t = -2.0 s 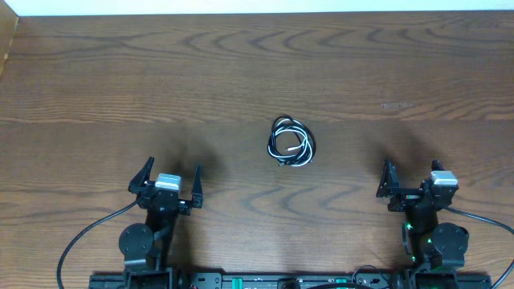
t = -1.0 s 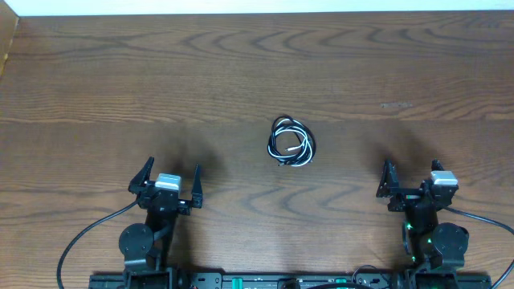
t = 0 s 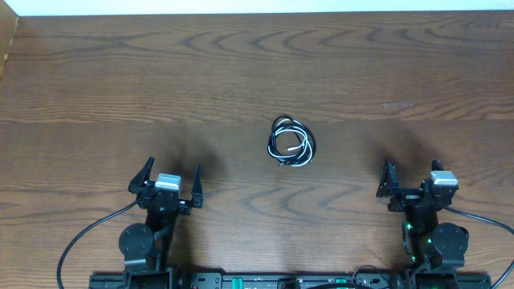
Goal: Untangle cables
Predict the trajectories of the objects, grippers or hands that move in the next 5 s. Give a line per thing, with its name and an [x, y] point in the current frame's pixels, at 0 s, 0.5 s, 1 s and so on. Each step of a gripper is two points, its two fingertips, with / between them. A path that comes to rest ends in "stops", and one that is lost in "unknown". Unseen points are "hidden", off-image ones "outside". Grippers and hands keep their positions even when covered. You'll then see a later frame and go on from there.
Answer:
white cable: [292, 144] [292, 144] [292, 144] [292, 144] [292, 144] [292, 144] [292, 144] [292, 144] [292, 144] [291, 143] [290, 132]
long black cable: [291, 140] [291, 140] [291, 140] [291, 140] [291, 140] [291, 140] [291, 140] [291, 140] [291, 140] [290, 139] [290, 129]
short black cable: [293, 143] [293, 143] [293, 143] [293, 143] [293, 143] [293, 143] [293, 143] [293, 143] [293, 143] [293, 142] [292, 133]
robot's left gripper: [154, 159]/[197, 166] [154, 159]/[197, 166] [154, 159]/[197, 166] [172, 159]/[212, 173] [186, 128]/[224, 152] [246, 96]/[274, 117] [257, 114]/[286, 126] [251, 120]/[283, 129] [260, 121]/[282, 130] [264, 124]/[280, 132] [274, 131]/[275, 131]
robot's right gripper: [387, 160]/[430, 161] [387, 160]/[430, 161] [385, 161]/[427, 160] [391, 155]/[437, 154] [399, 112]/[446, 109] [387, 83]/[424, 82] [368, 89]/[397, 89] [352, 91]/[380, 89] [351, 94]/[380, 93] [353, 94]/[385, 93] [354, 94]/[386, 93]

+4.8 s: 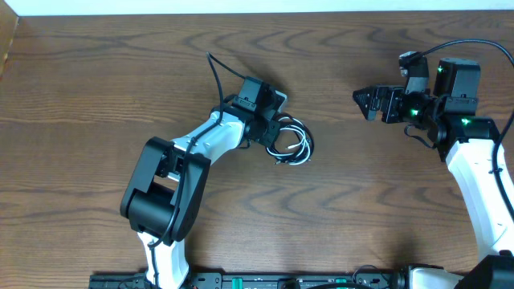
white cable: [290, 142] [291, 118] [290, 103] [290, 105] [291, 109] [277, 114] [241, 124] [248, 121] [259, 118] [279, 126] [292, 140]
long black cable: [289, 138] [291, 115] [290, 100] [288, 97] [286, 97] [273, 100] [242, 120] [252, 115] [262, 111] [278, 114] [290, 122]
short black cable: [291, 141] [293, 120] [292, 106] [292, 105] [293, 106] [280, 109] [246, 124] [256, 119] [265, 115] [280, 122] [293, 136]
robot's left gripper: [270, 129]/[277, 132] [274, 119]/[276, 119] [271, 92]/[273, 92] [265, 90]/[267, 89] [268, 91]/[269, 91] [270, 95]/[271, 95] [237, 94]/[238, 94] [243, 88]/[244, 87] [259, 94]/[260, 92] [242, 93]/[246, 86] [249, 100]/[267, 96]
robot's right gripper: [354, 94]/[386, 93] [343, 91]/[375, 88] [337, 84]/[361, 82] [310, 95]/[330, 92] [298, 105]/[310, 103] [320, 111]/[328, 112] [347, 118]/[361, 121] [279, 121]/[295, 108] [279, 122]/[290, 110] [293, 128]/[293, 128] [300, 139]/[300, 139]

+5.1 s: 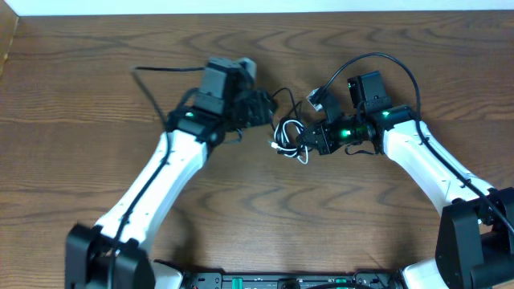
white cable: [291, 141] [299, 135] [301, 132] [306, 129] [306, 126] [312, 118] [318, 110] [299, 109] [279, 109] [276, 108] [284, 100]
long black cable: [289, 124] [296, 121] [298, 120] [304, 118] [302, 116] [297, 115] [288, 111] [279, 110] [271, 109] [273, 105] [279, 101]
short black cable: [291, 137] [298, 133] [300, 131] [304, 128] [304, 125] [311, 116] [320, 108] [300, 108] [281, 108] [284, 110] [291, 113]
robot's left gripper: [260, 106]/[277, 104] [280, 119]/[295, 123] [293, 108]/[303, 112] [300, 107]/[307, 110] [294, 107]/[295, 107] [281, 101]/[282, 101] [276, 93]/[278, 93] [275, 92]/[276, 92] [276, 88]/[277, 88] [278, 82]/[279, 82] [250, 65]/[251, 65]
robot's right gripper: [298, 140]/[298, 140] [306, 131]/[306, 131] [306, 128]/[306, 128] [307, 123]/[307, 123] [311, 121]/[311, 121] [339, 116]/[339, 116] [367, 117]/[391, 121] [326, 89]/[354, 83] [297, 92]/[315, 95] [281, 104]/[296, 106] [314, 119]/[329, 123]

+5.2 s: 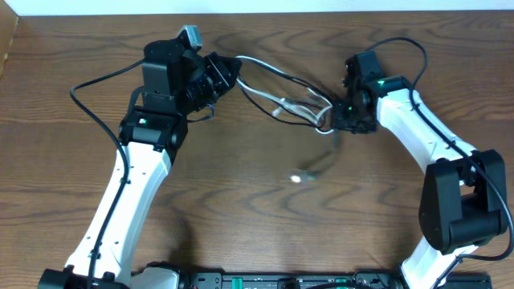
white cable: [287, 96] [253, 83] [254, 114] [262, 125] [262, 125] [271, 132] [262, 129] [260, 129] [263, 130] [269, 119] [285, 91]
long black cable: [281, 100] [251, 104] [265, 108] [271, 104] [270, 104] [269, 108] [272, 110] [275, 110] [277, 109] stops
short black cable: [294, 114] [261, 112] [267, 123] [272, 121] [272, 122] [274, 126] [278, 130] [280, 130] [280, 128] [282, 127] [289, 122]
robot's left gripper: [236, 61]/[237, 60] [212, 65]/[213, 64] [249, 71]/[250, 70] [256, 73]/[257, 72] [256, 74]/[257, 73] [255, 78]/[261, 72] [239, 96]/[251, 84] [243, 95]/[244, 94] [255, 77]/[257, 77] [255, 78]/[256, 78] [249, 97]/[251, 96]
robot's right gripper: [335, 124]/[351, 126] [376, 126]/[391, 128] [346, 99]/[367, 99] [296, 95]/[306, 82] [267, 119]/[272, 103] [266, 93]/[266, 93] [300, 66]/[300, 66] [292, 77]/[305, 68] [273, 96]/[284, 84] [258, 105]/[261, 103] [318, 34]/[318, 34]

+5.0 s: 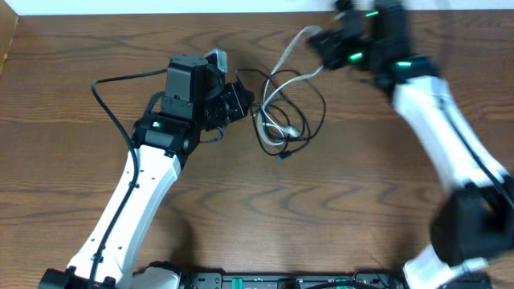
white cable: [285, 91] [368, 49] [419, 42] [445, 40] [454, 44] [483, 57] [499, 89] [501, 94] stops
long black cable: [279, 107] [265, 120] [266, 121] [267, 122] [267, 121] [267, 121] [267, 120] [268, 118] [255, 92] [218, 86] [198, 83]
short black cable: [289, 122] [314, 118] [323, 120] [327, 121] [327, 121] [327, 121] [327, 121] [327, 121] [319, 119] [269, 125] [245, 129]
robot's left gripper: [249, 97]/[251, 96] [221, 116]/[223, 116] [214, 116]/[215, 116] [214, 116]/[215, 116] [214, 114]/[215, 113] [214, 113]/[216, 112] [214, 111]/[216, 110] [215, 107]/[217, 107] [223, 59]/[225, 59] [188, 19]/[190, 19] outside
robot's right gripper: [318, 34]/[318, 34] outside outside outside outside outside outside [480, 29]/[506, 48] [346, 43]/[370, 47] [312, 58]/[339, 57] [270, 85]/[296, 78]

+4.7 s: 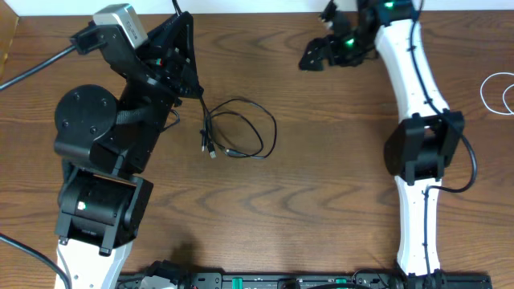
long black cable: [200, 92] [197, 76] [188, 75] [182, 75] [170, 106] [170, 120] [171, 127] [177, 135] [190, 143] [204, 151] [204, 151]
short black cable: [240, 130] [248, 128] [245, 137] [241, 141] [238, 143] [238, 144] [237, 144] [240, 138] [266, 123] [326, 95] [430, 92]
robot's left gripper: [184, 15]/[186, 15] outside outside outside [133, 29]/[135, 28] [134, 42]/[136, 42] [135, 53]/[137, 52] [145, 72]/[146, 71] [184, 84]/[185, 83] [208, 92]/[209, 92] [208, 92]/[210, 92]
robot's right gripper: [299, 67]/[326, 64] [253, 97]/[278, 88] [227, 119]/[247, 104] [205, 116]/[213, 107] [276, 85]/[276, 85] [259, 116]/[278, 110] [247, 140]/[273, 130] [263, 132]/[263, 132] [294, 114]/[294, 114] [360, 78]/[360, 78] [484, 37]/[484, 37]

